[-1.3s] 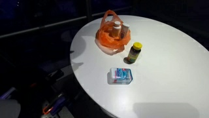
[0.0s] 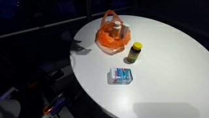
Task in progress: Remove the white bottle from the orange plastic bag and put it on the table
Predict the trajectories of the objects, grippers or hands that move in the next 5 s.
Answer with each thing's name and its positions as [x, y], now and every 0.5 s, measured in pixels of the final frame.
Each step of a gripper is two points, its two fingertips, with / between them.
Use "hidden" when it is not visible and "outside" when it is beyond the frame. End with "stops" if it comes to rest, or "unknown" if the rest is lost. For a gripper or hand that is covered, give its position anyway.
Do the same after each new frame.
tall white bottle: [124, 32] [124, 32] [124, 32] [124, 32] [124, 32] [124, 32] [124, 31] [124, 31] [125, 31] [126, 31] [132, 26]
orange plastic bag: [113, 34] [113, 34] [113, 34] [113, 34] [113, 34] [113, 34] [114, 32] [115, 32] [115, 32] [115, 32] [117, 32]
white pill bottle with orange label: [116, 29] [116, 29] [116, 29] [116, 30] [116, 30] [116, 30] [119, 30] [119, 30] [119, 30] [120, 30] [121, 30]
gripper: [110, 5]/[96, 4] [116, 16]/[104, 12] [120, 23]/[109, 18] [121, 21]/[110, 17] [125, 28]/[115, 22] [126, 30]/[118, 25] [129, 30]/[121, 24] [131, 30]/[123, 24] [132, 31]/[124, 26] [130, 31]/[126, 28] [136, 25]/[130, 22]

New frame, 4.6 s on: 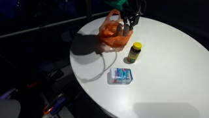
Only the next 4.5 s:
tall white bottle: [126, 31] [133, 25] [143, 22] [146, 29] [144, 37] [143, 42] [143, 44] stops
gripper: [131, 31]/[126, 27] [138, 23]/[132, 19] [151, 17]/[145, 13] [155, 26]/[149, 22] [149, 39]/[143, 34] [149, 42]/[143, 36] [153, 35]/[142, 27] [148, 22]/[136, 15] [140, 6]/outside outside

